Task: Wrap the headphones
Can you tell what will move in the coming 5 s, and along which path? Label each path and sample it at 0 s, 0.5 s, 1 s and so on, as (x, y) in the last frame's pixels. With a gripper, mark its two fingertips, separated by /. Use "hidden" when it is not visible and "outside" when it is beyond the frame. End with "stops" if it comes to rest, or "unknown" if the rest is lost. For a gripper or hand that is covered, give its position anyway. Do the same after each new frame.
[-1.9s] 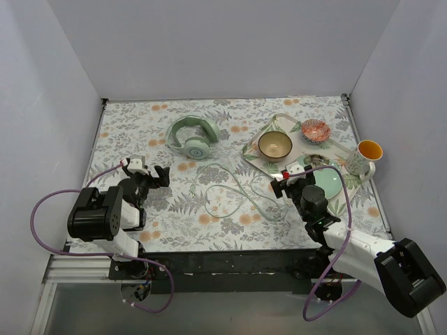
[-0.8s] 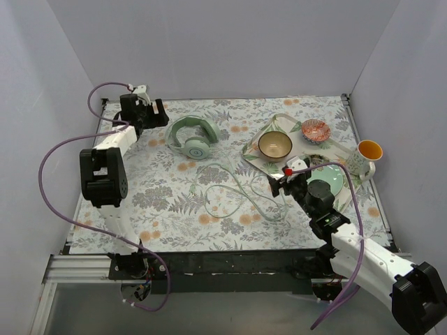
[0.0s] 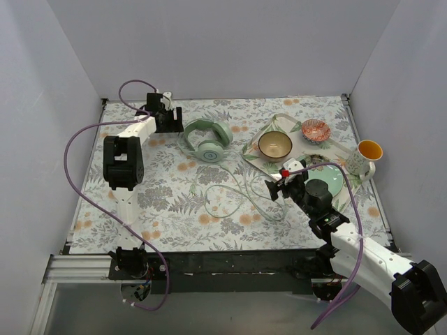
mint green wired headphones: (207, 140) (207, 140) (207, 140) (207, 145) (204, 144) (200, 145) (200, 153) (200, 158) (203, 159) (205, 158) (194, 138)
robot's left gripper: (167, 131)/(183, 130) (173, 121)/(191, 121) (174, 132)/(188, 134) (182, 138)/(184, 139) (174, 118)/(177, 119) (171, 133)/(173, 133) (168, 140)/(174, 142) (165, 141)/(177, 146) (171, 149)/(177, 153) (174, 153)/(176, 154) (165, 145)/(167, 145)
robot's right gripper: (266, 180)/(286, 166) (264, 182)/(284, 168) (264, 182)/(283, 168) (260, 175)/(279, 160) (217, 142)/(237, 125) (214, 149)/(233, 133) (216, 146)/(222, 140) (215, 146)/(220, 138) (216, 146)/(220, 138) (217, 147)/(222, 138) (211, 137)/(227, 113)

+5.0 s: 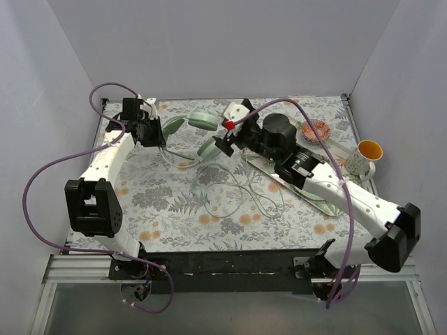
mint green wired headphones: (193, 137) (184, 102) (177, 85) (180, 82) (182, 87) (175, 85) (178, 105) (199, 147) (215, 171) (217, 169) (224, 172)
robot's left gripper: (163, 143)/(166, 143) (146, 102)/(149, 101) (145, 97)/(147, 96) (155, 99)/(156, 98) (161, 108)/(162, 107) (153, 103)/(155, 102) (144, 115)/(147, 114) (170, 137)/(172, 138) (186, 152)/(188, 154) (185, 145)/(187, 146) (194, 155)/(196, 156)
robot's right gripper: (213, 136)/(229, 111) (234, 159)/(249, 139) (223, 162)/(236, 146) (212, 140)/(212, 140) (193, 134)/(193, 134) (190, 170)/(190, 170) (208, 180)/(208, 180) (220, 160)/(220, 160) (237, 135)/(237, 135) (243, 137)/(243, 137) (229, 123)/(229, 123)

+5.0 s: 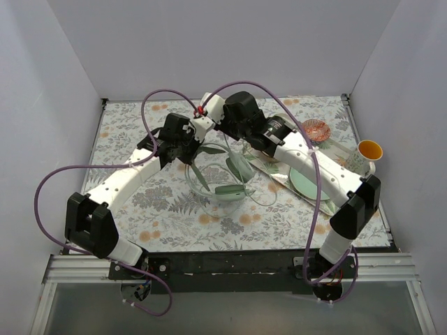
mint green wired headphones: (224, 173) (232, 177) (240, 155) (236, 114) (227, 90) (208, 77) (197, 97) (212, 136) (226, 152) (236, 161) (238, 157)
robot's left gripper: (194, 155)/(196, 156) (203, 161)/(205, 163) (210, 141)/(212, 142) (198, 105)/(200, 106) (189, 83)/(191, 83) (160, 74)/(162, 73) (154, 98)/(157, 97) (183, 124)/(185, 125) (195, 133)/(197, 135) (205, 144)/(207, 145) (208, 137)/(210, 138)
robot's right gripper: (229, 123)/(229, 123) (227, 125)/(227, 125) (221, 140)/(224, 135) (219, 151)/(223, 145) (222, 153)/(222, 153) (221, 161)/(221, 161) (218, 181)/(218, 181) (229, 152)/(229, 152) (246, 129)/(246, 129) (250, 122)/(251, 121) (240, 135)/(242, 133)

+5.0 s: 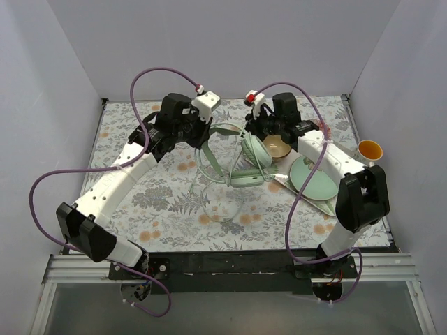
mint green wired headphones: (238, 156) (241, 118) (238, 83) (230, 59) (186, 52) (187, 96) (207, 136) (227, 152) (238, 152) (246, 119) (245, 87)
robot's left gripper: (208, 135)/(210, 137) (201, 98)/(204, 100) (191, 71)/(195, 72) (177, 50)/(181, 50) (138, 53)/(141, 53) (138, 84)/(141, 84) (175, 118)/(177, 120) (195, 134)/(197, 135) (207, 132)/(209, 134) (206, 95)/(209, 97) (199, 70)/(202, 71)
robot's right gripper: (240, 135)/(242, 133) (223, 136)/(228, 128) (212, 142)/(215, 139) (206, 151)/(206, 151) (202, 178)/(202, 178) (213, 169)/(213, 169) (235, 128)/(235, 128) (251, 114)/(251, 114) (242, 117)/(243, 116) (225, 137)/(227, 134) (209, 139)/(212, 137)

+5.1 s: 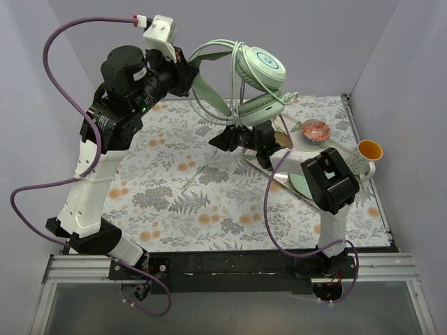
mint green wired headphones: (244, 83) (228, 59) (194, 50) (195, 89) (218, 148) (229, 156) (237, 161) (248, 147) (251, 125) (249, 119) (248, 118)
robot's left gripper: (195, 67)/(198, 67) (173, 48)/(176, 48) (136, 42)/(139, 41) (144, 77)/(147, 77) (180, 120)/(182, 122) (203, 135)/(205, 137) (207, 137)/(209, 139) (214, 122)/(216, 124) (211, 98)/(214, 100) (208, 93)/(211, 95) (207, 92)/(210, 94)
robot's right gripper: (209, 141)/(211, 139) (205, 146)/(205, 146) (198, 169)/(198, 169) (207, 167)/(207, 167) (235, 129)/(235, 129) (252, 115)/(252, 115) (250, 122)/(250, 122) (231, 132)/(234, 127) (227, 144)/(230, 139) (228, 153)/(232, 147) (236, 155)/(242, 146)

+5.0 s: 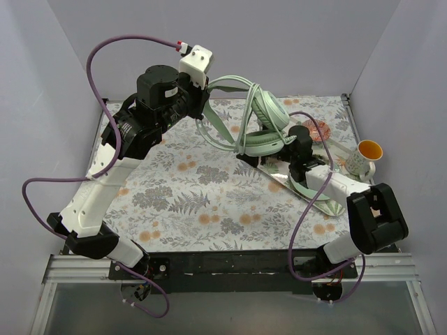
mint green wired headphones: (248, 118) (248, 118) (248, 118) (248, 118) (249, 116) (237, 107) (223, 95) (213, 117) (213, 162) (216, 178) (216, 181)
robot's left gripper: (207, 92)/(210, 94) (207, 92)/(210, 94) (207, 92)/(210, 94) (208, 92)/(211, 94) (208, 90)/(211, 92) (209, 91)/(212, 92) (193, 80)/(196, 81) (175, 99)/(178, 100) (184, 153)/(186, 154) (189, 165)/(191, 166) (187, 169)/(192, 172)
robot's right gripper: (236, 155)/(241, 146) (243, 158)/(253, 143) (241, 157)/(254, 138) (242, 151)/(249, 142) (241, 151)/(242, 149) (238, 146)/(239, 145) (230, 154)/(230, 154) (207, 175)/(207, 174) (215, 184)/(216, 183) (222, 180)/(222, 179) (220, 180)/(221, 179)

